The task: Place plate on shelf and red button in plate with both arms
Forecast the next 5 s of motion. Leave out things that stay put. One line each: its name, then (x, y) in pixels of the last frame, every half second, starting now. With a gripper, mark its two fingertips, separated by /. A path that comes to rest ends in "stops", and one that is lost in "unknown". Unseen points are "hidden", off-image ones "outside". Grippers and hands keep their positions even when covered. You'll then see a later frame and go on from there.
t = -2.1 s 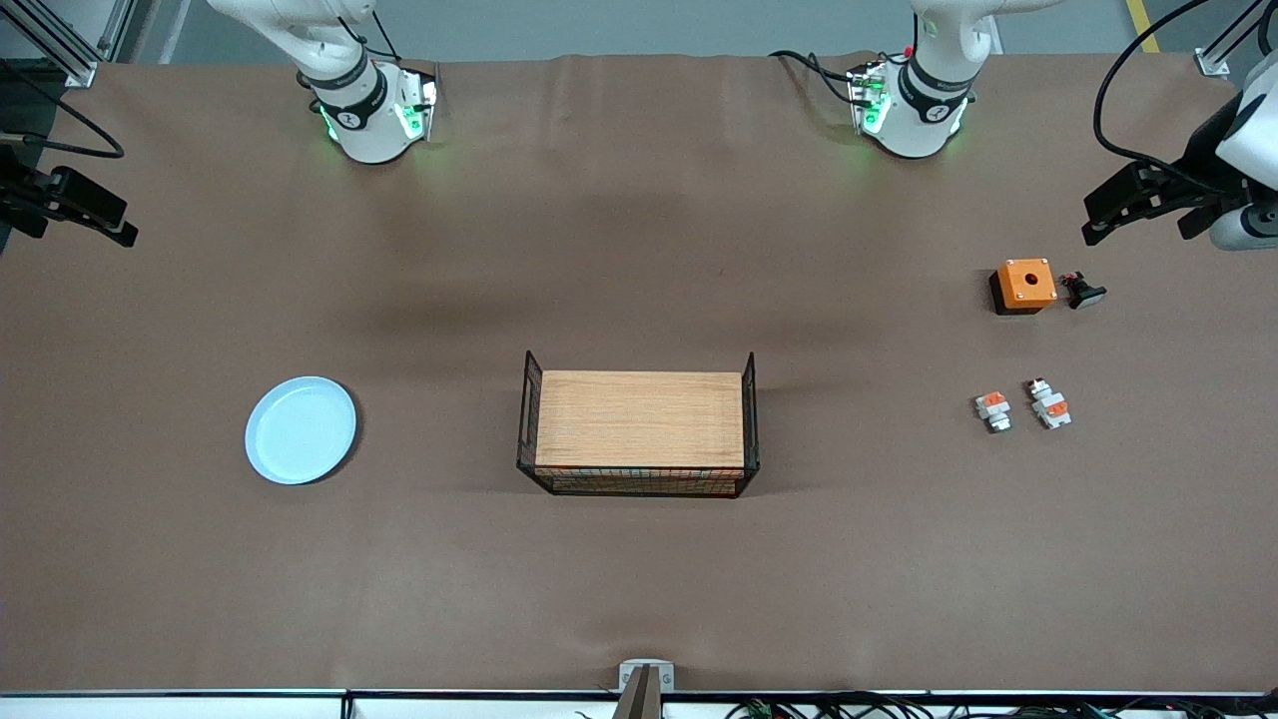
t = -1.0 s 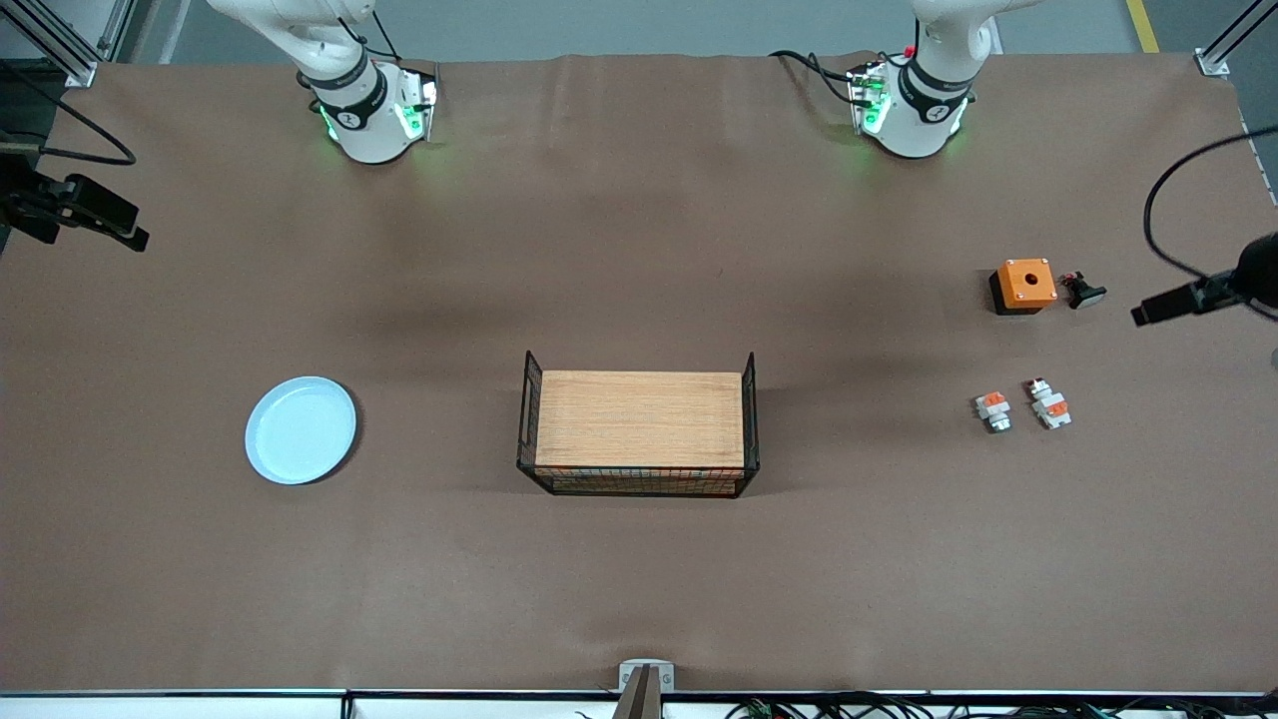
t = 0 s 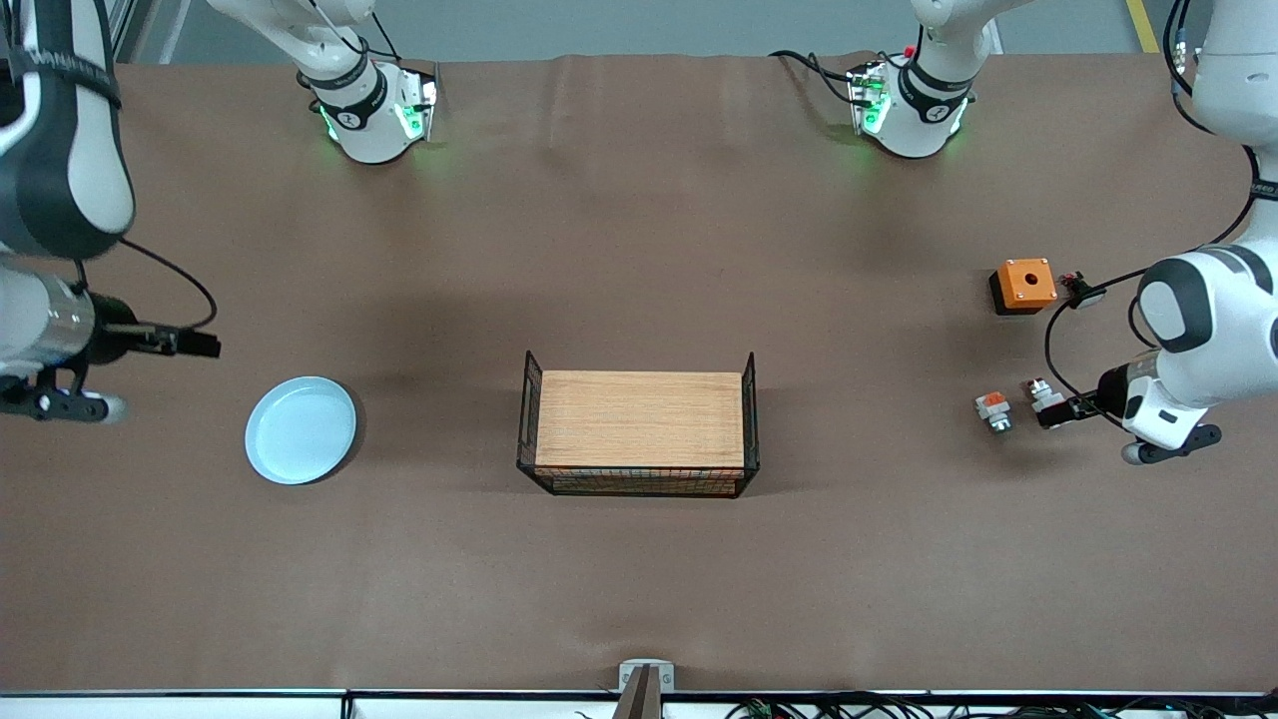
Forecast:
light blue plate: (301, 429) (301, 429) (301, 429) (301, 429) (301, 429) (301, 429) (298, 436) (296, 404) (294, 362) (377, 293) (511, 279)
red push button with white body: (1048, 403) (1048, 403) (1049, 403) (1053, 401) (1067, 400) (1087, 383) (1077, 363) (1033, 344) (982, 326) (935, 308) (912, 301)
robot's left gripper: (1044, 420)/(1088, 405) (1038, 416)/(1079, 400) (1038, 411)/(1077, 396) (1044, 407)/(1066, 398) (1055, 407)/(1074, 401) (1075, 389)/(1098, 384) (1067, 369)/(1093, 363) (1012, 355)/(1038, 345) (970, 337)/(997, 325) (919, 316)/(945, 301) (899, 309)/(926, 294)
robot's right gripper: (146, 341)/(214, 349) (180, 420)/(237, 425) (201, 436)/(252, 438) (223, 434)/(259, 436) (233, 433)/(257, 434) (240, 438)/(254, 438) (246, 439)/(248, 439) (235, 435)/(237, 435) (218, 366)/(219, 366) (309, 249)/(311, 251) (482, 205)/(483, 207)

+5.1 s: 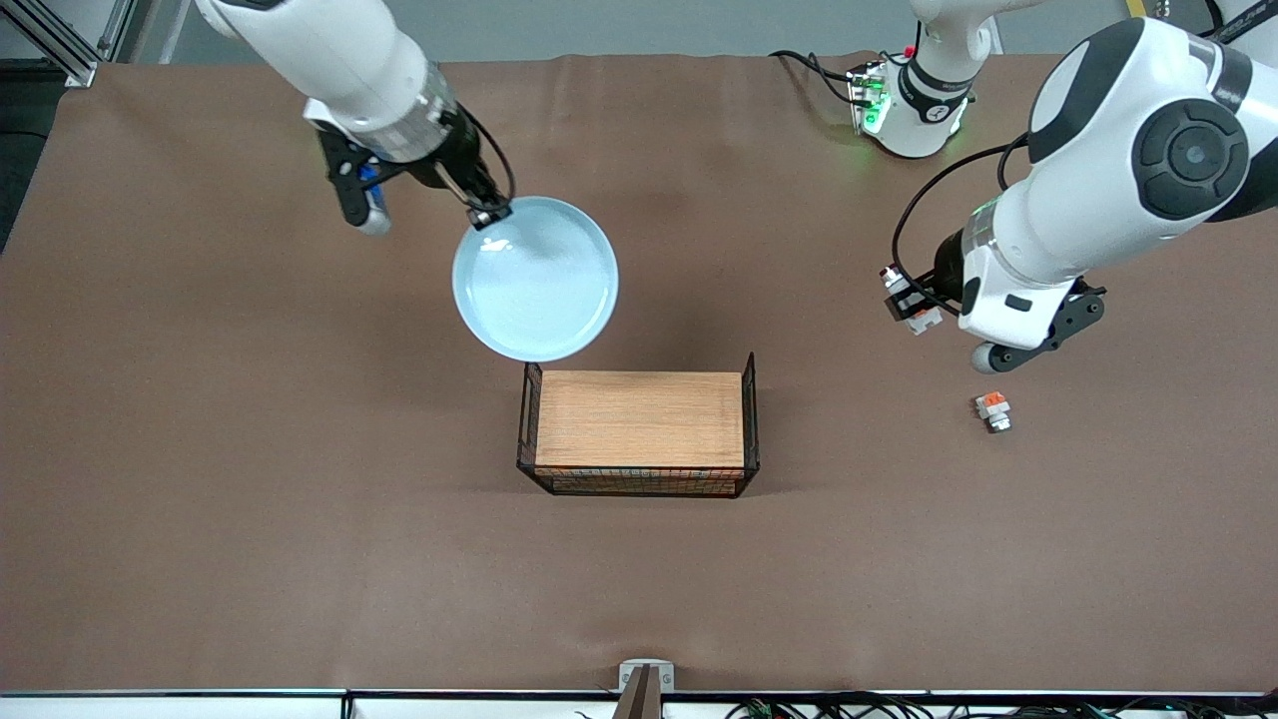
light blue plate: (535, 278) (569, 318) (603, 358) (635, 396) (635, 407) stops
red push button with white body: (909, 300) (877, 310) (846, 320) (813, 331) (745, 354) (700, 364) (682, 366) (668, 371) (654, 375) stops
robot's left gripper: (895, 308)/(921, 294) (874, 306)/(901, 292) (856, 309)/(882, 295) (798, 341)/(820, 324) (734, 369)/(752, 350) (696, 377)/(713, 357) (670, 380)/(686, 360) (647, 385)/(663, 367) (636, 393)/(662, 365) (694, 394)/(740, 350) (887, 356)/(950, 317)
robot's right gripper: (501, 210)/(502, 212) (582, 270)/(583, 272) (616, 297)/(616, 299) (622, 332)/(623, 334) (623, 348)/(623, 350) (623, 339)/(628, 363) (614, 271)/(633, 330) (473, 186)/(523, 237) (214, 186)/(287, 211) (97, 213)/(174, 221) (68, 239)/(148, 245)

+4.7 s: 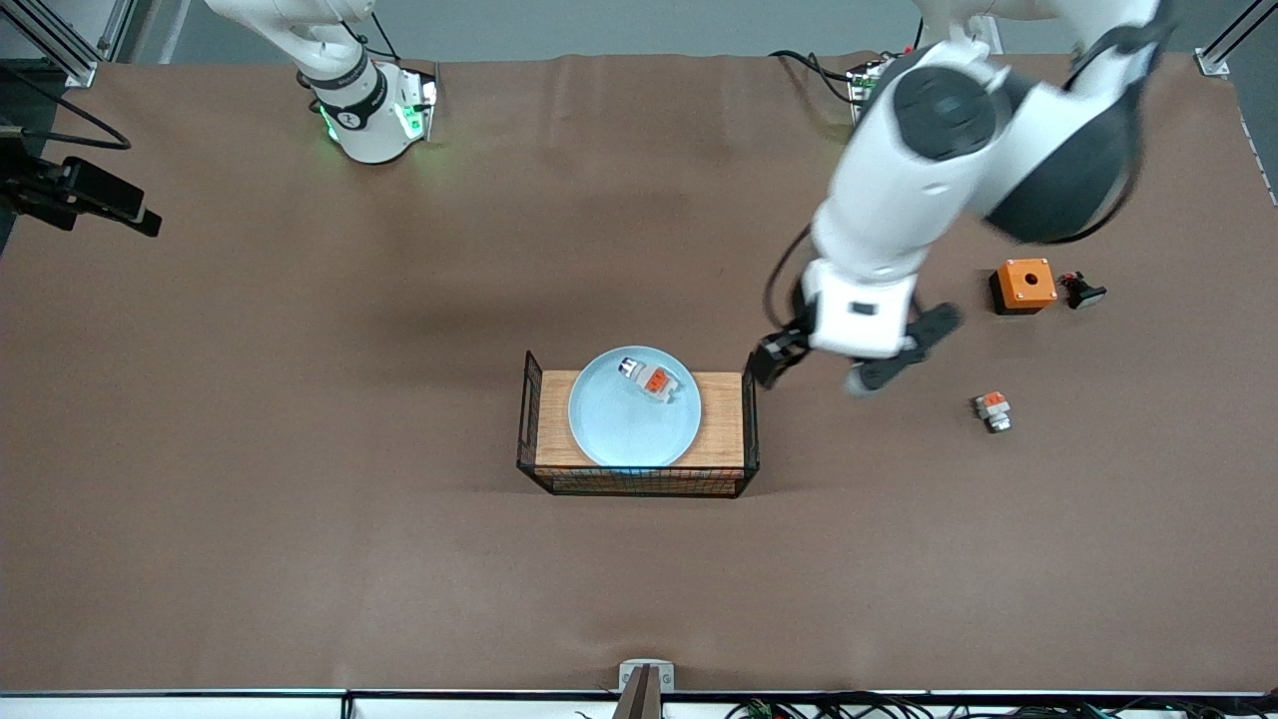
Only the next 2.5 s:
robot's left gripper: (766, 382)/(821, 341) (980, 346)/(1050, 311) (1116, 298)/(1201, 272) (1127, 263)/(1213, 244) (1132, 253)/(1218, 242) (1108, 247)/(1194, 239)
robot's right gripper: (79, 222)/(157, 228) (57, 245)/(142, 252) (77, 256)/(161, 263) (90, 224)/(172, 230) (87, 219)/(168, 227) (76, 218)/(157, 226)

